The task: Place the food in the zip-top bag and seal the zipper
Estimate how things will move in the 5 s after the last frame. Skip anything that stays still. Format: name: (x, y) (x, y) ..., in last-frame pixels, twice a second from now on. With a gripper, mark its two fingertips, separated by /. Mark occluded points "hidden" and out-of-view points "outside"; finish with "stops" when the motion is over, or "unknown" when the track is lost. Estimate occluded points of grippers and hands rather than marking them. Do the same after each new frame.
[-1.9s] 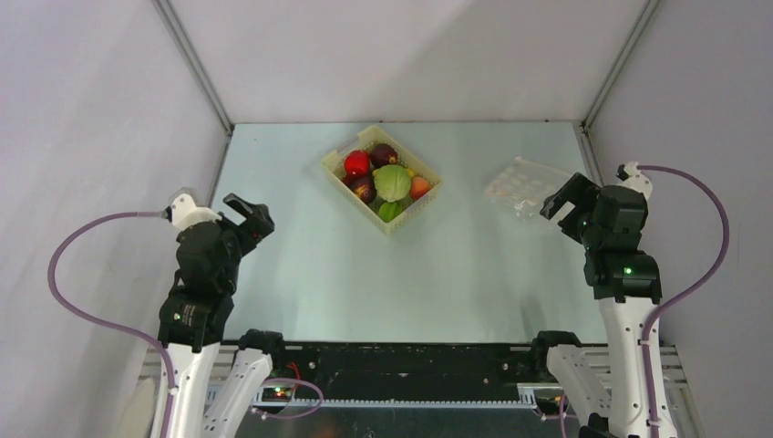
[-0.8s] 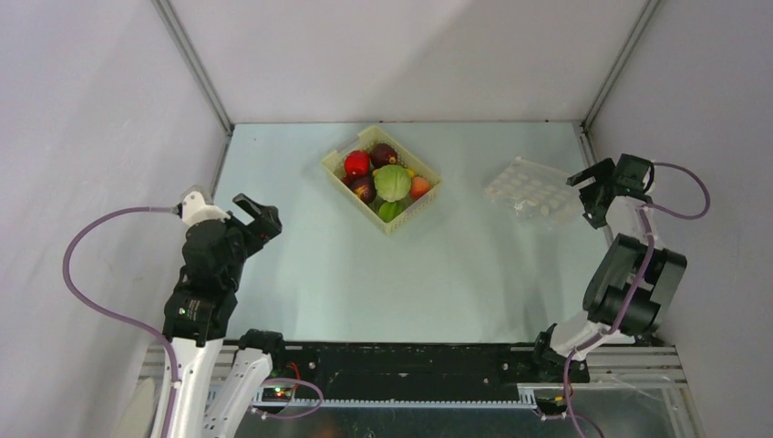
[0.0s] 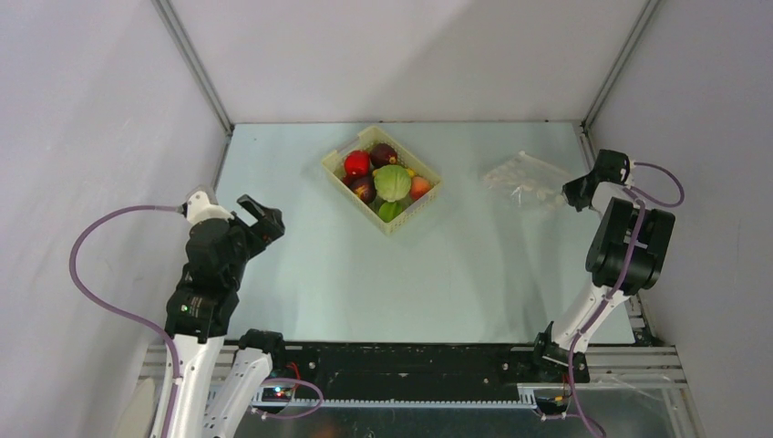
clear dotted zip-top bag: (528, 182) (528, 187) (484, 225) (450, 260) (444, 283) (444, 292) (442, 291) (430, 277) (382, 250) (363, 241) (384, 241)
left gripper: (240, 197)/(279, 212) (249, 206)/(287, 220) (278, 204)/(321, 224) (340, 220)/(375, 250) (369, 238)/(395, 262) (368, 247)/(392, 270) (386, 261)/(405, 285) (396, 273)/(399, 279) (352, 251)/(353, 256) (355, 244)/(356, 250) (380, 245)/(380, 251)
right gripper: (563, 188)/(566, 195) (545, 167)/(549, 172) (485, 203)/(487, 207) (446, 235)/(448, 239) (439, 253)/(440, 257) (438, 259)/(440, 264) (440, 257)/(440, 267) (440, 228)/(439, 270) (427, 231)/(455, 253) (384, 243)/(407, 266) (386, 237)/(395, 259)

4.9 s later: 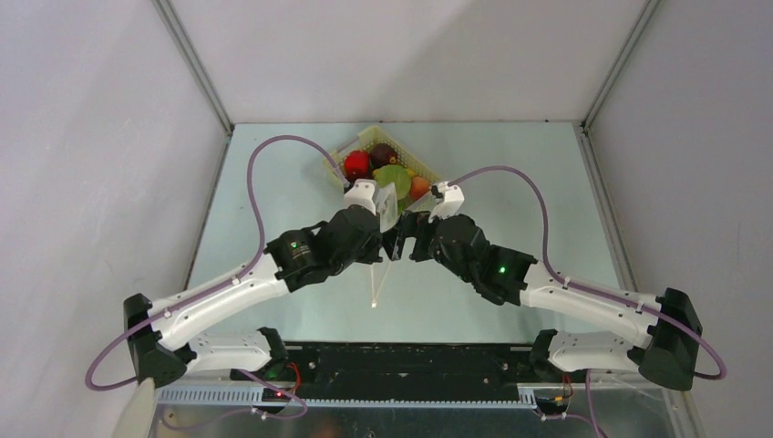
clear dotted zip-top bag: (383, 241) (390, 240) (368, 246) (334, 253) (307, 247) (285, 243) (296, 245) (304, 246) (307, 245) (309, 244) (315, 244)
green cabbage: (391, 183) (391, 183) (391, 183) (391, 183) (391, 183) (391, 183) (391, 183) (391, 182) (392, 182) (395, 181) (378, 196)
left gripper: (379, 246)/(379, 252) (383, 241)/(383, 247) (341, 249)/(341, 254) (310, 252)/(310, 256) (307, 242)/(307, 247) (299, 234)/(299, 239) (310, 228)/(311, 233) (318, 225)/(320, 230) stops
right gripper: (384, 237)/(394, 259) (398, 240)/(405, 258) (399, 247)/(402, 253) (368, 255)/(372, 260) (376, 226)/(394, 241) (386, 193)/(396, 209) (383, 182)/(399, 187) (380, 182)/(400, 184) (385, 180)/(402, 188) (395, 175)/(405, 191) (381, 194)/(398, 209)

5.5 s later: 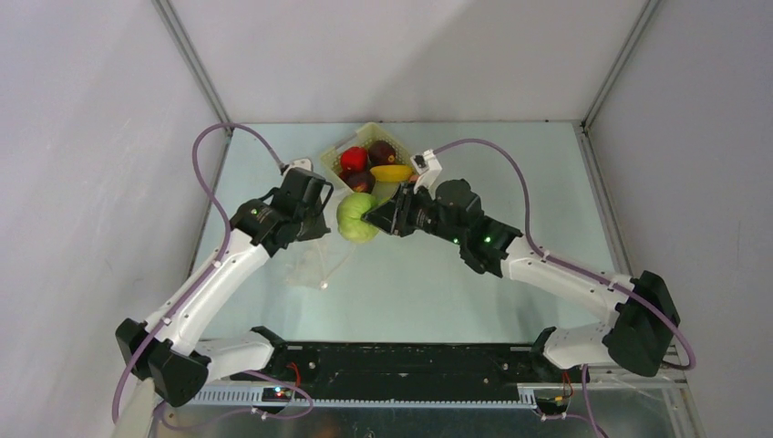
clear dotted zip-top bag: (322, 243) (324, 245) (327, 244) (331, 245) (329, 244) (327, 242) (324, 237) (319, 233) (313, 230) stops
green cabbage: (358, 217) (353, 225) (350, 231) (347, 236) (331, 241) (315, 247) stops
left gripper: (326, 227)/(327, 232) (328, 229)/(329, 234) (332, 226)/(334, 231) (338, 228)/(339, 232) (330, 228)/(331, 233) (322, 229)/(323, 233) (309, 225)/(309, 230) (302, 221)/(302, 226) (296, 218)/(296, 223) stops
right gripper: (364, 217)/(388, 232) (356, 223)/(377, 238) (350, 228)/(366, 244) (344, 229)/(356, 247) (340, 227)/(356, 246) (336, 224)/(356, 244) (374, 191)/(388, 206) (383, 181)/(401, 192) stops

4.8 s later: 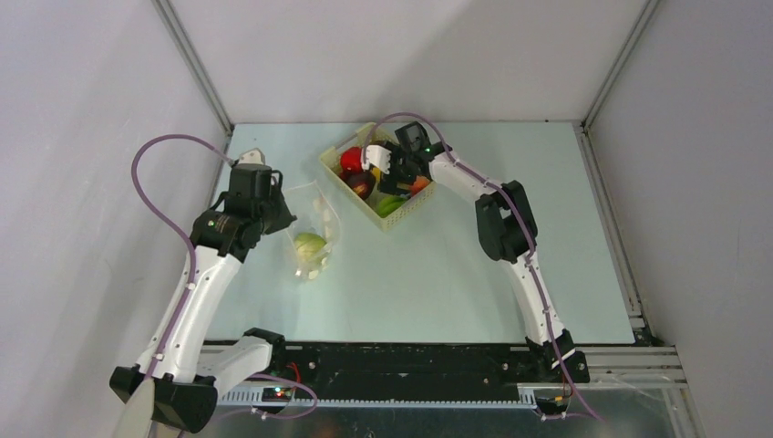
long yellow vegetable: (389, 174) (388, 175) (386, 176) (388, 179) (390, 181) (389, 165) (361, 186) (333, 208) (328, 229) (327, 246) (327, 247)
dark red fruit: (382, 152) (382, 152) (382, 154) (387, 159) (394, 167) stops
dark red fruit: (360, 183) (361, 183) (364, 185) (368, 189) (371, 195) (371, 196) (371, 196) (371, 196) (371, 196) (371, 196) hidden
orange-red peach: (417, 184) (419, 183) (422, 183) (424, 187) (428, 195) (429, 196) hidden hidden hidden (429, 196) (429, 196)
ridged green vegetable: (390, 205) (392, 205) (396, 204) (399, 208) (401, 215) (402, 217) hidden hidden hidden (402, 217) hidden
right gripper: (382, 185)/(405, 189) (385, 184)/(402, 188) (387, 182)/(399, 185) (389, 183)/(400, 186) (393, 187)/(404, 191) (391, 173)/(402, 179) (363, 198)/(377, 207) (335, 223)/(351, 235) (316, 233)/(332, 248) (307, 236)/(321, 254) (335, 205)/(348, 231)

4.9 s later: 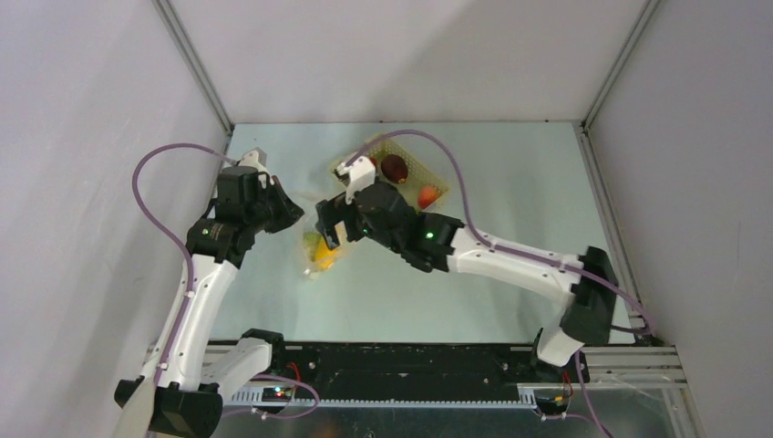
dark red fruit: (394, 168) (394, 168) (394, 168) (393, 169) (392, 169) (390, 168) (391, 168) (396, 172) (373, 181) (334, 213) (331, 225)
right gripper: (319, 225)/(332, 248) (372, 167)/(384, 192) (386, 156)/(403, 171) (379, 164)/(405, 178) (377, 166)/(404, 179) (379, 168)/(402, 178) (382, 168)/(403, 178) (385, 170)/(404, 183) (362, 180)/(374, 205) (329, 222)/(348, 247) (322, 228)/(342, 250)

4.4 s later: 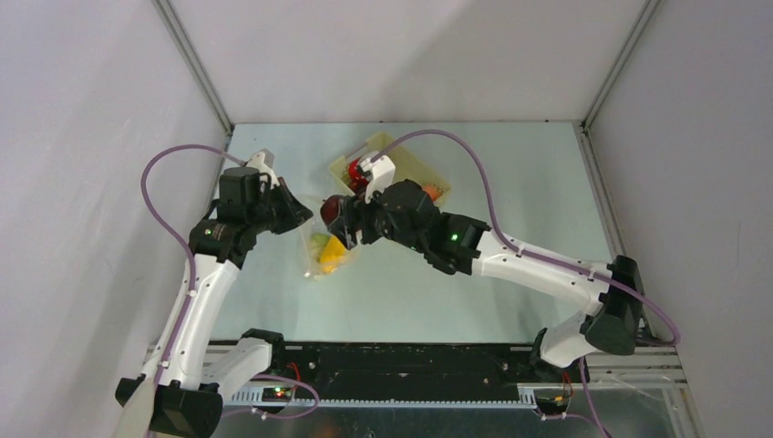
clear dotted zip-top bag: (330, 236) (329, 236) (329, 236) (329, 236) (321, 236) (310, 235) stops
dark red fruit: (335, 212) (332, 223) (329, 235) (326, 241) (318, 234) (311, 224) stops
left gripper: (312, 212)/(312, 217) (310, 211)/(310, 216) (309, 211)/(309, 216) (308, 211)/(308, 216) (301, 214)/(301, 219) (287, 218)/(287, 223) stops
right gripper: (330, 221)/(349, 247) (323, 227)/(343, 250) (316, 232)/(336, 253) (314, 233)/(332, 256) (337, 206)/(347, 235) (364, 176)/(375, 194) (367, 174)/(383, 187) (366, 179)/(385, 192) (362, 185)/(385, 198) (363, 187)/(387, 201) (370, 189)/(392, 204)

